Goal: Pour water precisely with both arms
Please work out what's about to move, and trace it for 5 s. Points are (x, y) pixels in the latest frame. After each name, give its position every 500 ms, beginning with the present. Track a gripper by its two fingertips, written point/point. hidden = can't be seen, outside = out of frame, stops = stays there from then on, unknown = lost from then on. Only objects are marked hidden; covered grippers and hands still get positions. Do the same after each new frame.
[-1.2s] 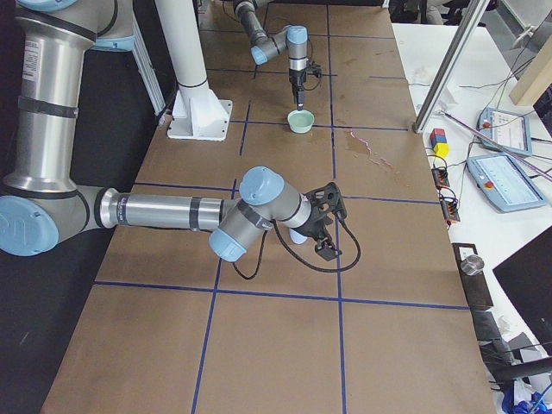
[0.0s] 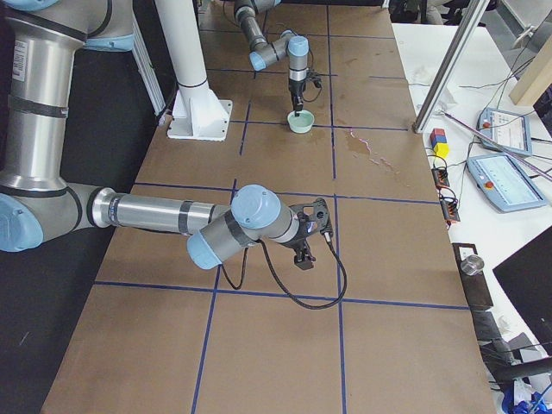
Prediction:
light green bowl: (300, 122) (300, 122) (299, 117) (297, 110) (298, 99) (299, 88) (300, 78) (300, 68) (300, 58) (300, 48) (300, 48)
robot's left gripper: (297, 115)/(299, 119) (297, 117)/(298, 119) (298, 117)/(298, 117) (296, 107)/(296, 107) (296, 97)/(296, 97) (299, 86)/(299, 86) (301, 75)/(301, 75) (299, 64)/(299, 64) (301, 49)/(301, 49) stops
robot's right gripper: (306, 228)/(313, 259) (301, 232)/(310, 263) (300, 234)/(309, 265) (297, 233)/(305, 265) (296, 233)/(304, 265) (296, 233)/(304, 264) (296, 233)/(304, 264) (296, 233)/(304, 264) stops

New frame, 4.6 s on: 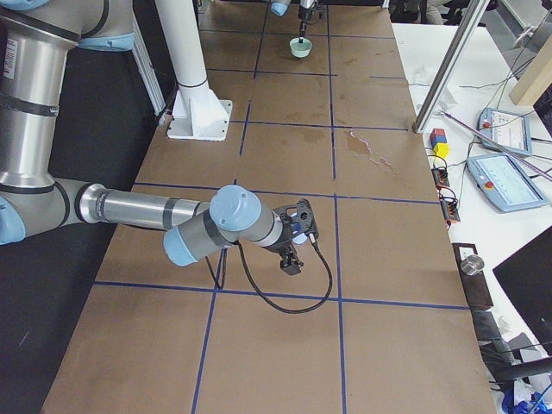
robot's left gripper: (303, 46)/(303, 47) (302, 47)/(302, 47) (303, 47)/(302, 48) (305, 43)/(304, 47) (317, 24)/(316, 28) (320, 3)/(318, 9) outside outside outside outside outside
robot's right gripper: (292, 233)/(300, 264) (292, 233)/(299, 264) (291, 232)/(299, 263) (290, 230)/(299, 261) (289, 233)/(296, 264) (293, 242)/(301, 272) (289, 244)/(299, 272) (282, 245)/(292, 273) (274, 246)/(284, 275) stops

